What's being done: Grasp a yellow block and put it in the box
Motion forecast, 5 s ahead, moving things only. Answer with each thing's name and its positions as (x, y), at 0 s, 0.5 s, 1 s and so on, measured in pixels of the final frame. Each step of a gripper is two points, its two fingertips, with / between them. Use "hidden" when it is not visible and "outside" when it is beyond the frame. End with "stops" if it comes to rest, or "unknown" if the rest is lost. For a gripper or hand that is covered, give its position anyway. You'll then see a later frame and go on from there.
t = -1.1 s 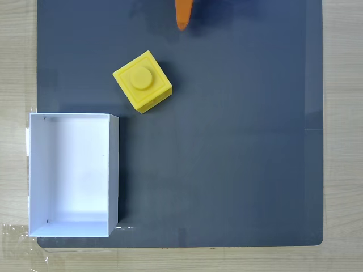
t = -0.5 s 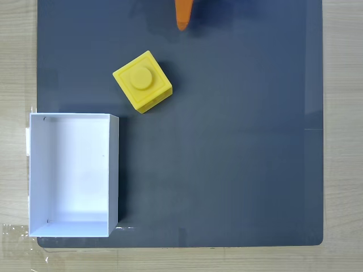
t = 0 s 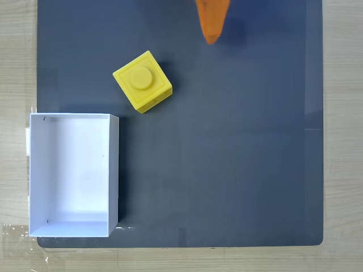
yellow block: (143, 82) (143, 82) (143, 82) (143, 82) (143, 82) (139, 107) (128, 172) (53, 197) (62, 186) (68, 186) (67, 188)
gripper: (203, 39)/(204, 40) (188, 57)/(195, 69) (130, 29)/(167, 76) (122, 56)/(155, 99) (136, 67)/(159, 98) (160, 78)/(176, 100) (151, 144)/(149, 175) (57, 189)/(38, 216) (75, 176)/(64, 200) (82, 163)/(68, 206) (71, 179)/(55, 217)

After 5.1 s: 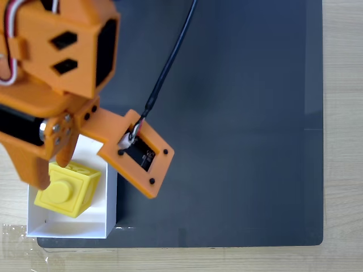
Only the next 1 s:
gripper: (67, 169)/(54, 190) (157, 49)/(157, 51) (175, 35)/(175, 37)

